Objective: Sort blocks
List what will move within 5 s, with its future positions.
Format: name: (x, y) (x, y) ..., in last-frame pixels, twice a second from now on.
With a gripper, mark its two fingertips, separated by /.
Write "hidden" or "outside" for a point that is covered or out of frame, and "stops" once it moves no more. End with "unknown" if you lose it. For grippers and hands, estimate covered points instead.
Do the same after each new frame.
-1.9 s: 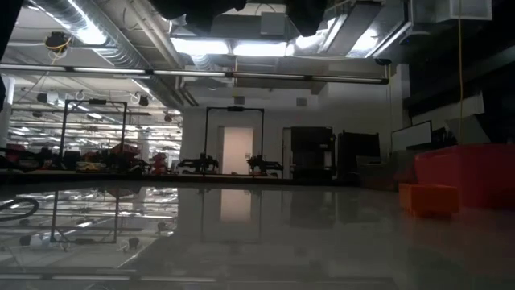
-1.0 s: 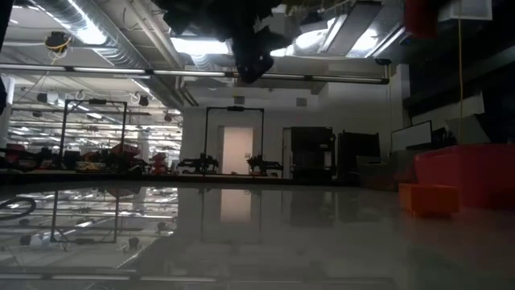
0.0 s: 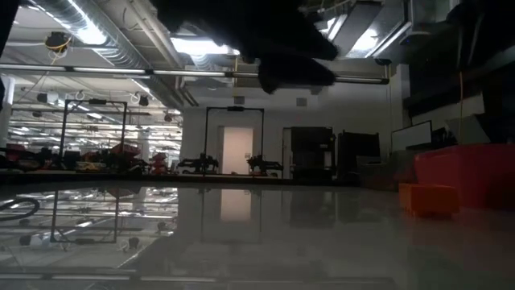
orange block: (429, 200) (429, 200) (429, 200) (431, 200) (441, 201) (443, 202) (440, 201) (431, 201) (416, 190) (410, 163) (347, 106)
robot's left gripper: (334, 79)/(336, 56) (243, 29)/(237, 6) (156, 26)/(145, 2) (133, 71)/(126, 53) (133, 74)/(125, 57) (132, 74)/(125, 57) (131, 55)/(121, 39) (123, 53)/(113, 38) (119, 84)/(110, 71) (123, 73)/(113, 60) (133, 75)/(130, 69)
robot's right gripper: (478, 63)/(466, 67) (434, 50)/(403, 58) (446, 159)/(404, 149) (439, 175)/(395, 166) (450, 189)/(403, 182) (418, 151)/(376, 149) (455, 163)/(407, 162) (455, 184)/(406, 180) (450, 216)/(401, 209) (434, 171)/(400, 169) (368, 107)/(353, 107)

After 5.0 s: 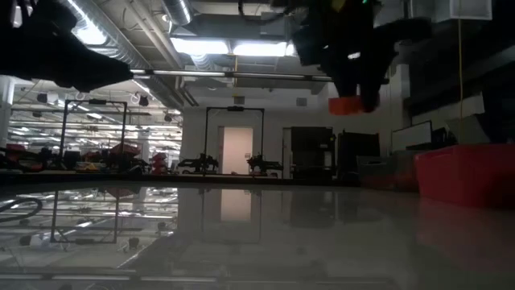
orange block: (347, 106) (355, 126) hidden hidden hidden hidden hidden hidden hidden hidden hidden
robot's left gripper: (133, 75)/(130, 69) (137, 91)/(140, 90) (138, 91)/(141, 91) (139, 91)/(141, 91) (140, 84)/(132, 79) stops
robot's right gripper: (368, 107)/(353, 107) (363, 126)/(359, 127) (379, 135)/(382, 134) (380, 136)/(386, 136) (362, 127)/(365, 131) (394, 105)/(376, 112) outside/(461, 78) outside outside outside outside

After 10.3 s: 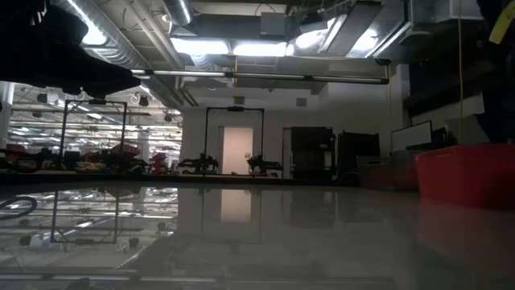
red block: hidden hidden hidden (468, 68) (492, 108) hidden hidden hidden hidden hidden hidden
robot's right gripper: outside outside outside (461, 67)/(471, 66) (509, 112)/outside (503, 115)/(513, 108) (426, 16)/(423, 24) outside outside outside/(437, 2) (442, 7)/(416, 29)

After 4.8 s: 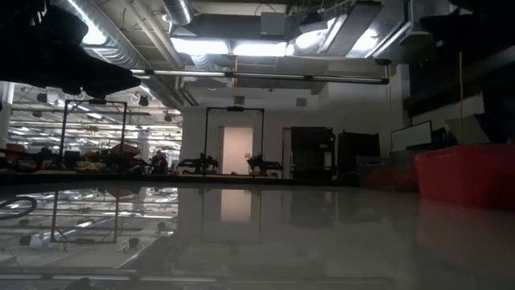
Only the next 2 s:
robot's right gripper: outside/(423, 14) (454, 28)/(423, 49) (445, 48)/(418, 66) (426, 59)/(408, 75) (426, 59)/(408, 75)

